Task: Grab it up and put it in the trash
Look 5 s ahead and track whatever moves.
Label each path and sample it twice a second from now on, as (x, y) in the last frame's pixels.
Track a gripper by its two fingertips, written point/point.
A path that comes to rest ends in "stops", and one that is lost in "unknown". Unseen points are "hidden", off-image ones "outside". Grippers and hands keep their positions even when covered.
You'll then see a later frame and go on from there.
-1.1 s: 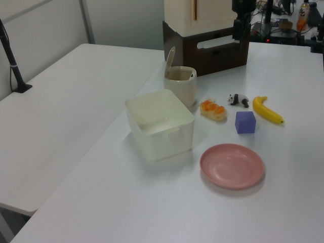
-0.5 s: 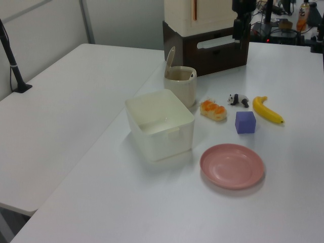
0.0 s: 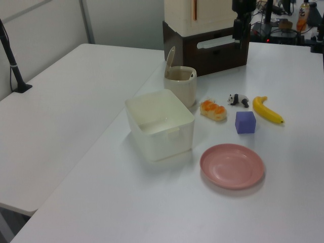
crumpled white paper: (208, 102) (208, 102) (208, 102) (208, 102) (208, 102) (208, 102) (208, 102) (208, 102) (208, 102) (208, 101) (211, 93)
gripper: (243, 38)/(237, 48) (243, 38)/(237, 48) (242, 38)/(236, 49) (234, 41)/(232, 51) (220, 55)/(218, 65) (213, 69)/(208, 80) (216, 82)/(205, 91) (216, 92)/(202, 99) (214, 98)/(204, 103) (210, 103)/(204, 106) (214, 95)/(209, 98)

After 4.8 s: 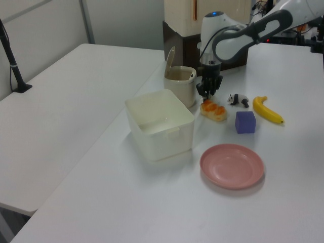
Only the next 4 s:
crumpled white paper: (208, 99) (215, 82) (197, 68) (184, 59) hidden hidden hidden hidden hidden
gripper: (211, 100)/(206, 103) (218, 84)/(213, 87) (204, 70)/(201, 74) (181, 58)/(177, 63) (178, 64)/(173, 70) (189, 68)/(184, 74) (218, 57)/(211, 67) (232, 42)/(225, 53) (236, 41)/(229, 51)

